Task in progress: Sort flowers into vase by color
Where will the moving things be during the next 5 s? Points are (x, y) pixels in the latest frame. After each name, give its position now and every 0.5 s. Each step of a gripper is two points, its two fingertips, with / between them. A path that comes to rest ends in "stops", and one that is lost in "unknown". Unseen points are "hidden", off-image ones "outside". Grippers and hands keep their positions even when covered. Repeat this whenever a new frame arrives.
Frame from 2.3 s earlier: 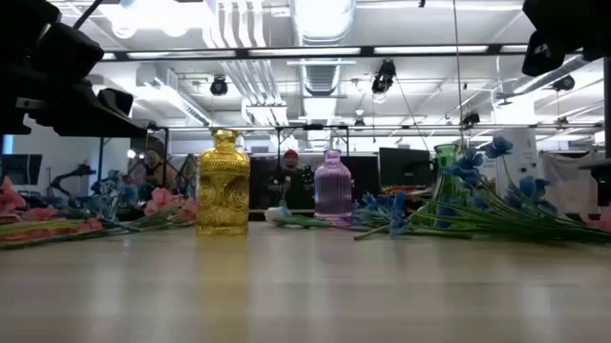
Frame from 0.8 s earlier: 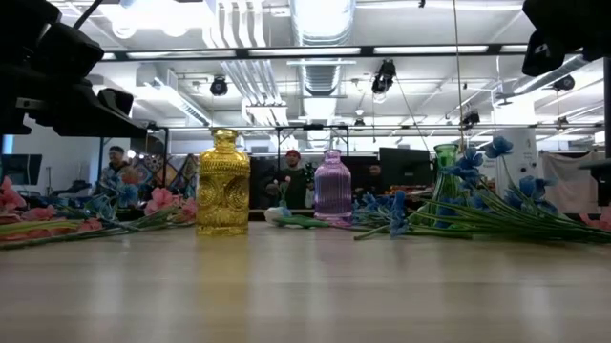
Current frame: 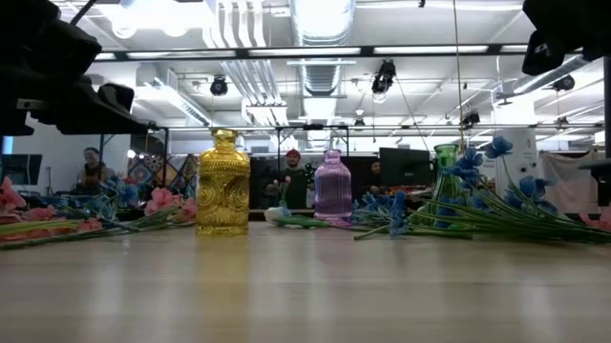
blue flower bouquet with grassy leaves: (511, 198) (511, 198) (511, 198) (511, 198) (511, 198) (511, 198) (511, 198) (511, 198) (506, 200) (493, 203) (495, 202)
robot's left gripper: (143, 130)/(143, 130) (149, 111)/(149, 111) outside outside outside (221, 21)/(221, 21) (206, 40)/(206, 40) (197, 65)/(197, 65) (198, 57)/(198, 57) stops
robot's right gripper: (534, 10)/(525, 16) (522, 5)/(514, 13) (487, 46)/(484, 54) (485, 48)/(484, 54) (474, 24)/(473, 30) (448, 37)/(449, 44) (527, 86)/(532, 91) (559, 145)/(592, 149) (540, 229)/(568, 221) (532, 238)/(553, 234) (548, 233)/(580, 225)

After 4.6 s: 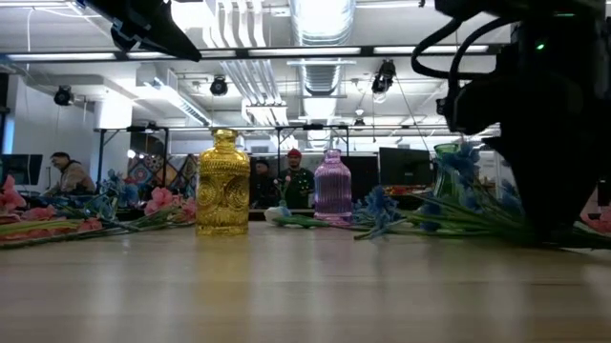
blue flower bouquet with grassy leaves: (496, 201) (495, 202) (485, 204) (457, 113) (429, 37) (402, 21) (374, 5) (367, 27) (349, 50) (346, 60) (343, 87)
robot's left gripper: (198, 58)/(198, 58) (199, 57)/(199, 57) (199, 57)/(199, 57) (199, 57)/(199, 57) (201, 56)/(201, 56) (214, 34)/(214, 34) (225, 28)/(225, 28) (219, 38)/(219, 38) stops
robot's right gripper: (544, 232)/(565, 228) (541, 245)/(573, 238) (562, 251)/(564, 251) (559, 164)/(560, 165) (400, 48)/(401, 50) (367, 25)/(367, 26) (363, 40)/(363, 42) (353, 57)/(354, 58) (336, 69)/(337, 70) (333, 77)/(336, 78) (329, 89)/(339, 94)

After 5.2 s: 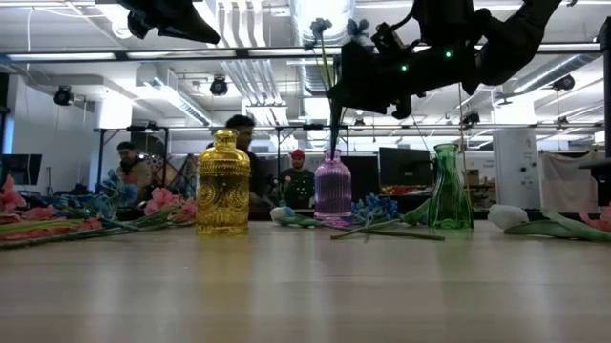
blue flower bouquet with grassy leaves: (342, 99) (337, 116) (339, 124) (331, 131) stops
pink flower bouquet with thin stems: (136, 218) (136, 218) (136, 218) (136, 218) (136, 218) (136, 218) (136, 218) (136, 219) (135, 221) (136, 218) (147, 203)
robot's left gripper: (217, 40)/(217, 40) (217, 40)/(217, 40) (204, 70)/(204, 70) (189, 102)/(189, 102) (157, 148)/(159, 148) (135, 193)/(156, 195) (132, 207)/(152, 212) (133, 217)/(154, 221) (134, 225)/(153, 228) (145, 223)/(148, 223) (156, 205)/(156, 205)
robot's right gripper: (328, 97)/(342, 104) (337, 95)/(358, 106) (368, 109)/(386, 117) (391, 99)/(403, 119) (413, 92)/(420, 120) (424, 98)/(428, 124) stops

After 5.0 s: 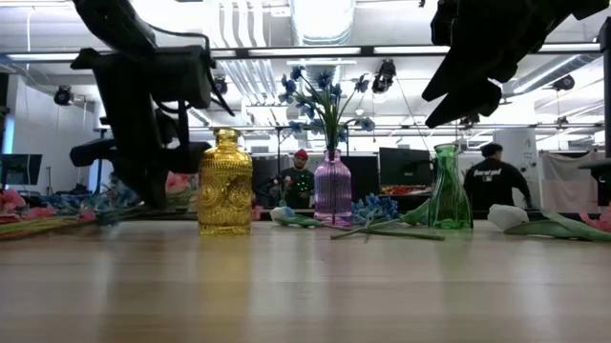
pink flower bouquet with thin stems: (147, 203) (168, 150) (201, 62) (220, 12) (230, 10) (235, 18) (236, 13) (237, 13) (239, 19) (241, 23) (242, 28)
robot's left gripper: (156, 205)/(156, 205) (170, 156)/(170, 156) (200, 63)/(200, 63) outside outside outside outside outside outside outside outside

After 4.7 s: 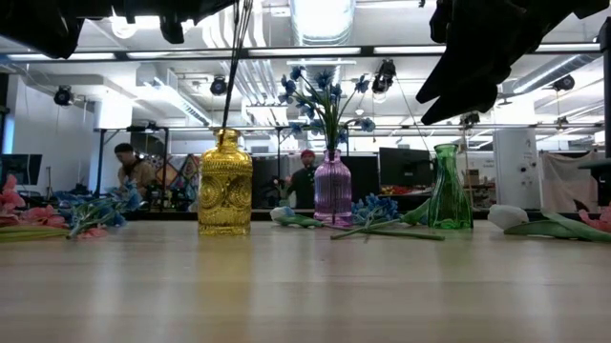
pink flower bouquet with thin stems: (242, 25) (242, 30) (244, 34) (247, 41) (247, 61) (245, 74) stops
robot's left gripper: outside (244, 2)/(244, 2) (247, 11)/(247, 11) (248, 25)/(250, 21) (238, 45)/(248, 34) (203, 36)/(216, 21) (192, 20)/outside (166, 60)/(154, 33) (131, 115)/(125, 89) (127, 121)/(120, 97) (118, 129)/(108, 106)
robot's right gripper: (418, 101)/(423, 122) (418, 101)/(423, 121) (418, 101)/(423, 121) (418, 101)/(423, 121) (419, 102)/(424, 122) (428, 96)/(436, 128) (523, 88)/(536, 136) (591, 109)/outside outside outside outside

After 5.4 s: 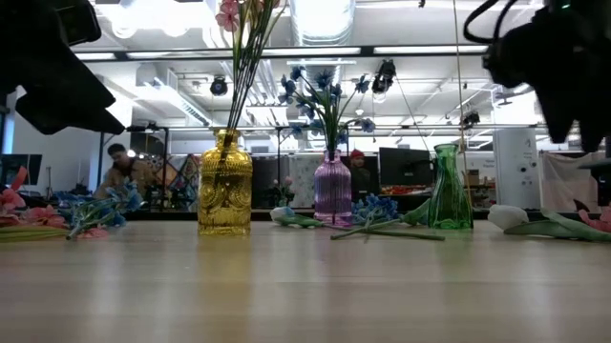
white tulip with green leaves: (571, 227) (571, 227) (571, 227) (566, 227) (549, 223) (509, 164) (458, 65) (440, 32) (452, 32) (459, 42) (456, 52)
robot's left gripper: (119, 127)/(110, 104) (121, 126)/(113, 104) (123, 126)/(115, 104) (123, 127)/(115, 106) (127, 126)/(120, 106) (127, 126)/(120, 105) (132, 121)/(128, 101) (133, 120)/(129, 100) (133, 120)/(130, 99) (136, 118)/(134, 97) (138, 116)/(136, 97)
robot's right gripper: (561, 142)/(593, 149) (531, 165)/(566, 174) (545, 205)/(578, 206) (545, 234)/(566, 230) (547, 243)/(551, 242) (512, 180)/(513, 181) (421, 37)/(421, 38) outside outside (452, 13)/(452, 13) (445, 38)/(446, 38)

